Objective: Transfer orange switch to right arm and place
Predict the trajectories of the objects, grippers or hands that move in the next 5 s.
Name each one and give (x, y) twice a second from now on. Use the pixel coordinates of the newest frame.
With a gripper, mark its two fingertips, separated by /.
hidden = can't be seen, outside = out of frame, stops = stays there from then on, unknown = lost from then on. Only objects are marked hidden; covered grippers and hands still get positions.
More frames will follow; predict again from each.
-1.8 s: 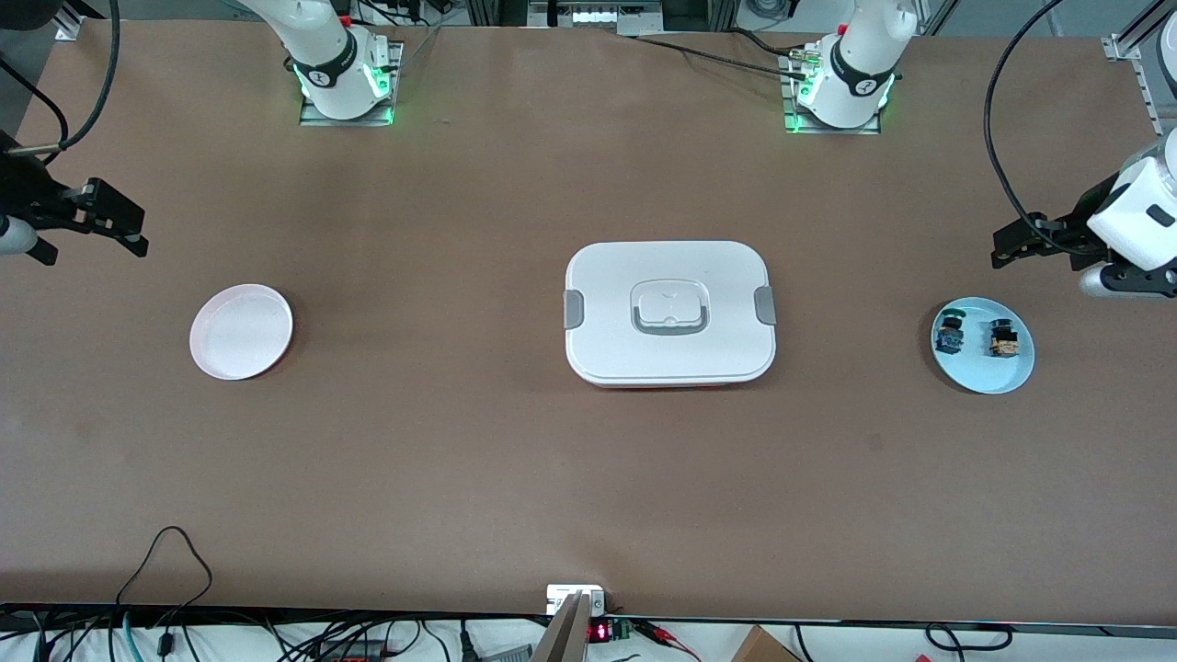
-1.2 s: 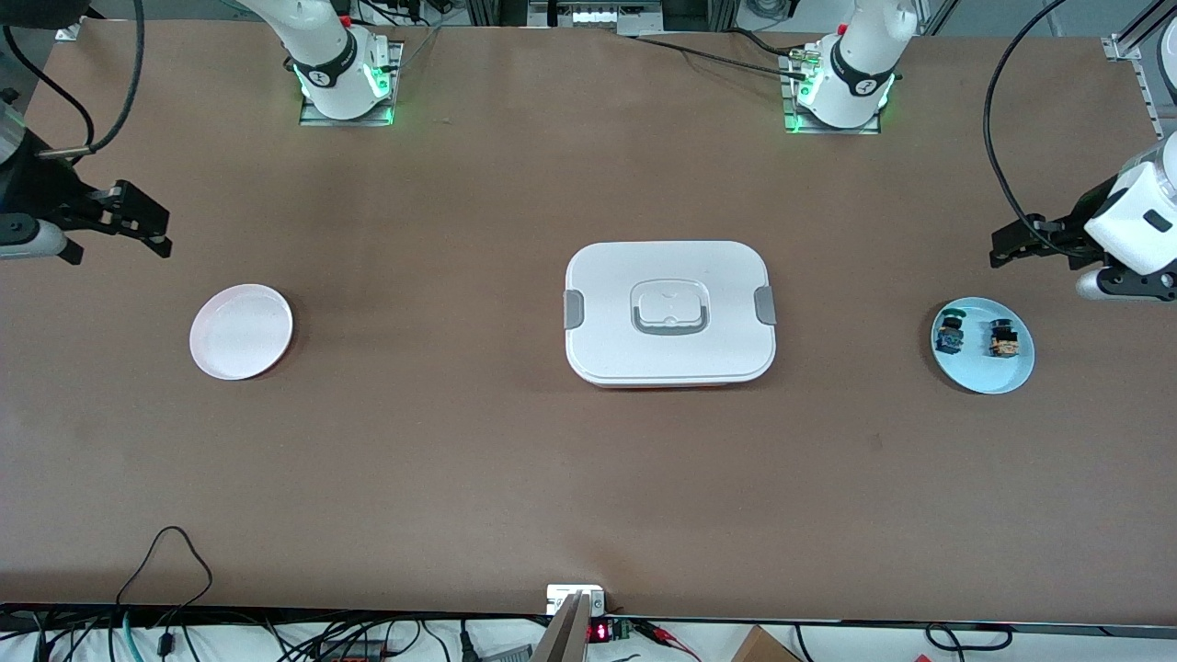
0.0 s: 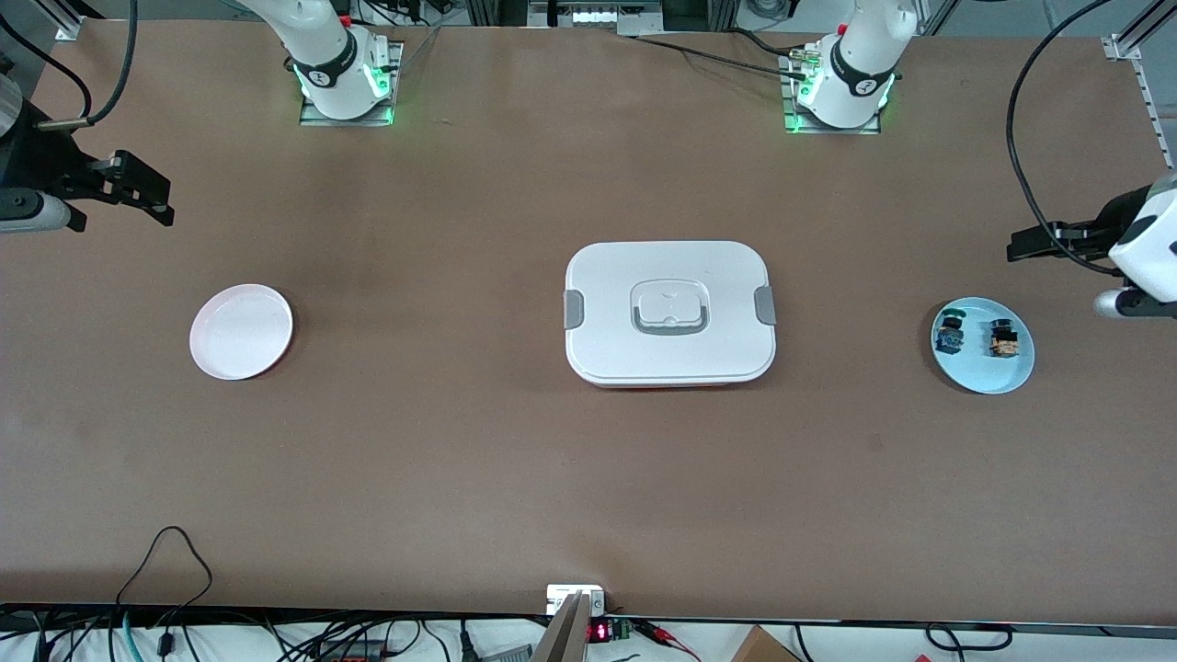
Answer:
orange and black switch: (1004, 338) (1004, 338) (1004, 338) (1004, 338) (1004, 338) (1004, 338) (1004, 338) (1004, 338) (1004, 338) (1011, 340) (947, 329)
robot's left gripper: (1010, 254)/(1082, 254) (993, 297)/(1058, 294) (975, 297)/(1033, 309) (1016, 290)/(1052, 332) (1057, 306)/(1069, 358) (1026, 306)/(1030, 354) (1008, 311)/(1012, 356) (1008, 315)/(1012, 359) (1002, 318)/(1003, 358) (1010, 323)/(1010, 357) (966, 312)/(962, 350)
robot's right gripper: (86, 221)/(167, 217) (74, 195)/(157, 191) (92, 193)/(172, 189) (97, 193)/(176, 190) (126, 189)/(197, 181) (99, 189)/(170, 180) stops

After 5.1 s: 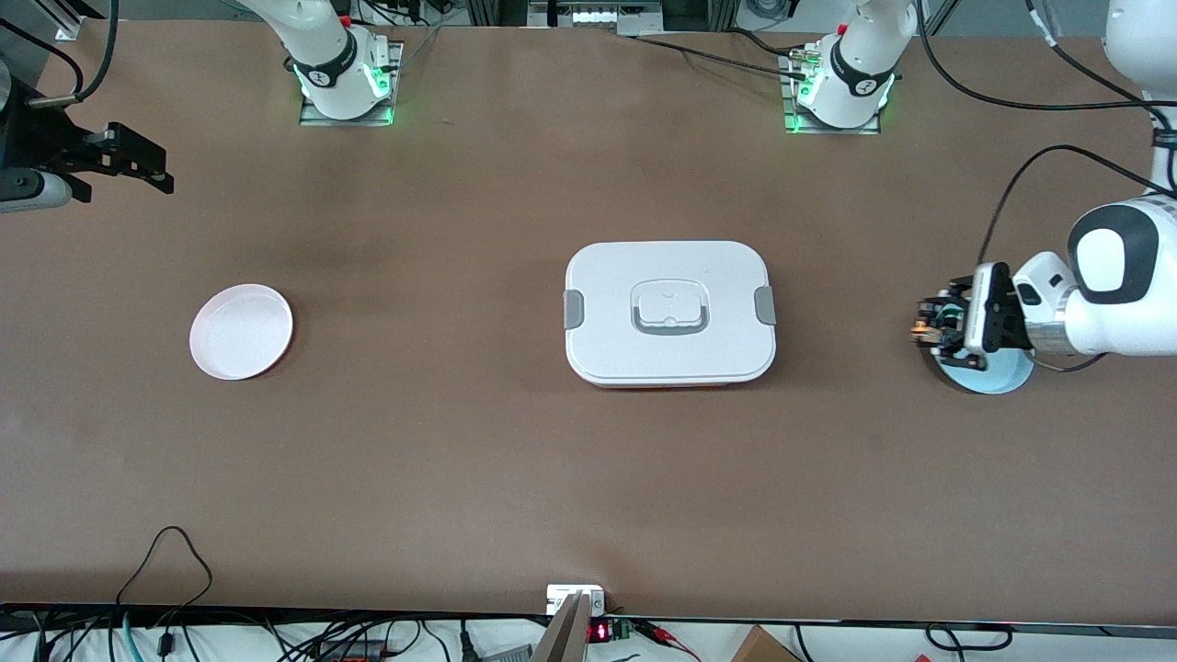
orange and black switch: (925, 326) (812, 294) (731, 264) (643, 240) (593, 222) (578, 228) (571, 230) (568, 230) stops
robot's left gripper: (928, 305)/(922, 344) (815, 272)/(805, 314) (738, 236)/(727, 282) (638, 210)/(630, 258) (583, 194)/(579, 245) (571, 201)/(570, 253) (561, 207)/(561, 260) stops
robot's right gripper: (93, 192)/(169, 185) (150, 198)/(213, 181) (275, 246)/(309, 220) (389, 282)/(401, 257) (461, 310)/(458, 275) (537, 303)/(532, 254) (568, 291)/(570, 240) (567, 283)/(570, 235) (571, 269)/(572, 226) (583, 261)/(585, 229) (584, 259)/(586, 238)

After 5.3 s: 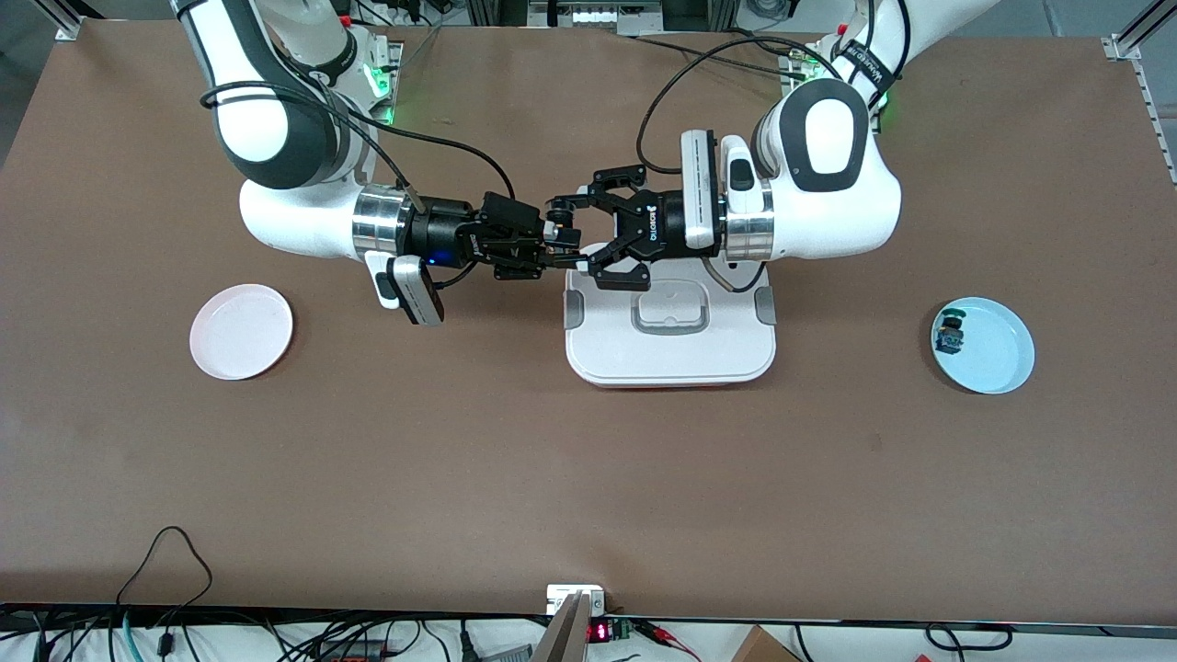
orange and black switch: (559, 230) (546, 229) (461, 229) (300, 220) (191, 211) (173, 236) (215, 271) (247, 294) (236, 308) (244, 314) (245, 318)
robot's left gripper: (554, 207)/(554, 259) (561, 199)/(561, 269) (572, 208)/(574, 279) (657, 271)/(668, 339) (699, 270)/(704, 340) (736, 243)/(738, 311) (796, 247)/(819, 306) (888, 279)/(935, 326) (994, 285)/(1066, 324) (1028, 256)/(1104, 274) (994, 279)/(1071, 290)
robot's right gripper: (584, 259)/(586, 240) (581, 259)/(581, 240) (495, 264)/(493, 244) (328, 250)/(331, 233) (184, 232)/(206, 223) (169, 262)/(196, 261) (214, 297)/(238, 296) (227, 313)/(250, 309) (218, 326)/(240, 322) (226, 334)/(248, 331) (222, 336)/(258, 331)

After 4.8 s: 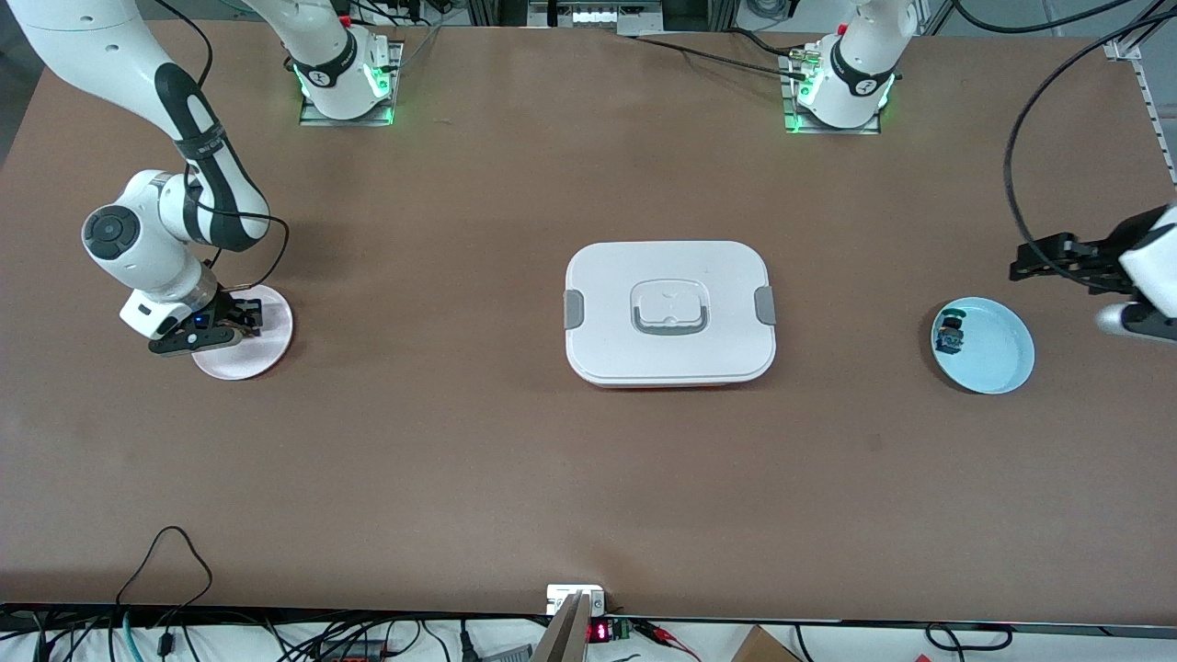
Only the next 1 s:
robot's left gripper: (1012, 273)/(1085, 286) (993, 242)/(1071, 250) (969, 230)/(1037, 232)
robot's right gripper: (227, 335)/(251, 331) (210, 338)/(260, 332) (196, 331)/(251, 325)

